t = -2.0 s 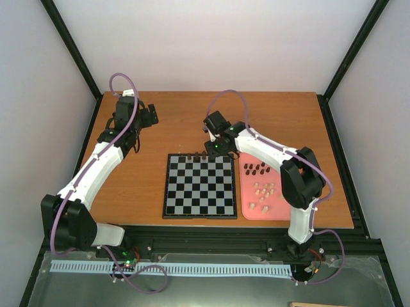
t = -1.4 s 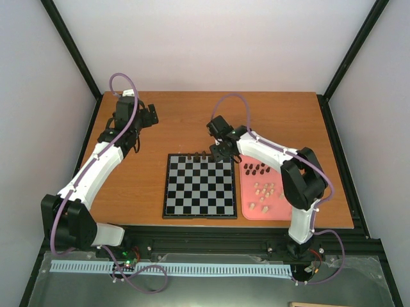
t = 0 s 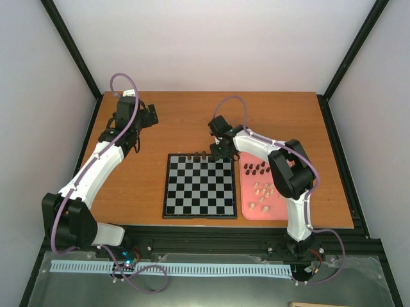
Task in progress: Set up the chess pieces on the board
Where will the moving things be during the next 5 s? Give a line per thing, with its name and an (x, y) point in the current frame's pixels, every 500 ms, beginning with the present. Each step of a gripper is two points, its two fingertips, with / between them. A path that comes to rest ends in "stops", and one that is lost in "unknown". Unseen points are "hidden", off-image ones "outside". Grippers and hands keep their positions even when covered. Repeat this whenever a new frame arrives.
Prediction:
robot's right gripper: (215, 156)/(225, 152) (222, 153)/(233, 149) (262, 148)/(273, 148) (265, 152)/(274, 152) (267, 154)/(274, 154) (270, 154)/(272, 154) (262, 143)/(263, 143) (220, 147)/(221, 146) (218, 152)/(220, 152) (218, 155)/(220, 154) (218, 156)/(220, 155)

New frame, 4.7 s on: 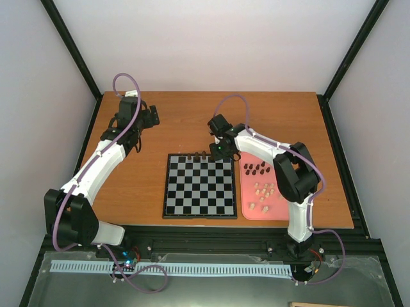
robot's left gripper: (129, 114)/(153, 110) (129, 114)/(153, 110) (129, 114)/(153, 110) (129, 114)/(153, 110) (129, 114)/(153, 110) (129, 114)/(154, 110) (130, 114)/(154, 110) (130, 115)/(154, 110) (130, 115)/(154, 110) (129, 114)/(154, 110) (116, 109)/(142, 103)
robot's right gripper: (218, 155)/(220, 154) (217, 156)/(221, 155) (217, 158)/(221, 157) (216, 158)/(221, 157) (229, 153)/(239, 150) (266, 162)/(277, 161) (269, 159)/(279, 160) (271, 160)/(277, 161) (272, 160)/(274, 160) (247, 135)/(250, 135) (191, 133)/(193, 132)

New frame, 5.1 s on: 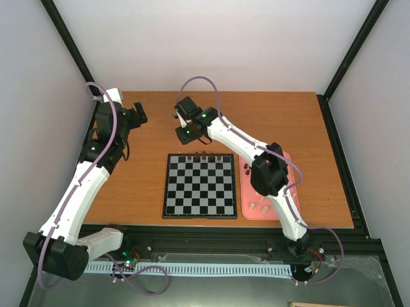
robot's left gripper: (113, 109)/(139, 102) (113, 111)/(140, 105) (114, 112)/(140, 105) (115, 112)/(141, 105) (115, 112)/(141, 106) (115, 112)/(141, 106) (115, 112)/(141, 106) (115, 112)/(141, 106) (117, 114)/(142, 108) (120, 114)/(146, 108) (122, 113)/(148, 108)
robot's right gripper: (183, 137)/(185, 136) (179, 151)/(180, 150) (180, 155)/(182, 153) (181, 159)/(183, 157) (181, 158)/(183, 157) (180, 159)/(184, 156) (177, 155)/(182, 151) (177, 143)/(183, 138) (226, 132)/(237, 129) (276, 158)/(287, 159) (287, 164)/(297, 166)

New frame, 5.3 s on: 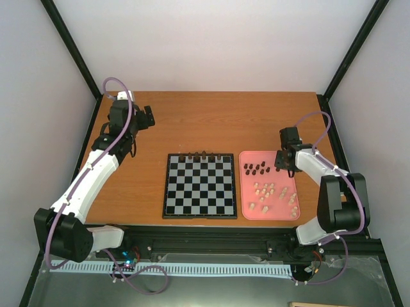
robot's right gripper: (283, 163)/(293, 165) (284, 164)/(291, 166) (284, 164)/(289, 165) (285, 163)/(287, 163) (244, 136)/(246, 136) (228, 150)/(230, 150) (225, 155)/(227, 154) (224, 155)/(227, 154) (223, 153)/(227, 152) (231, 151)/(240, 149) (266, 162)/(278, 162)

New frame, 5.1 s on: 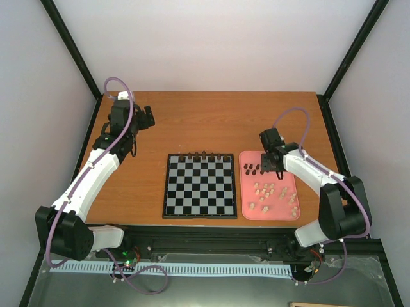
robot's right gripper: (269, 164)/(281, 164) (275, 165)/(286, 166) (275, 166)/(284, 167) (276, 167)/(282, 167) (278, 167)/(281, 167) (253, 135)/(256, 135) (187, 136)/(190, 135) (171, 149)/(173, 148) (172, 156)/(174, 155) stops

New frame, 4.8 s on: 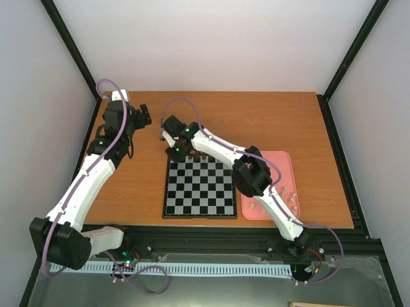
robot's right gripper: (172, 159)/(176, 156) (169, 157)/(173, 153) (179, 143)/(187, 136) (245, 146)/(256, 144) (241, 162)/(248, 160) (241, 163)/(248, 162) (243, 165)/(249, 163) (244, 165)/(247, 165) (243, 161)/(245, 161) (201, 146)/(203, 145) (176, 162)/(178, 160)

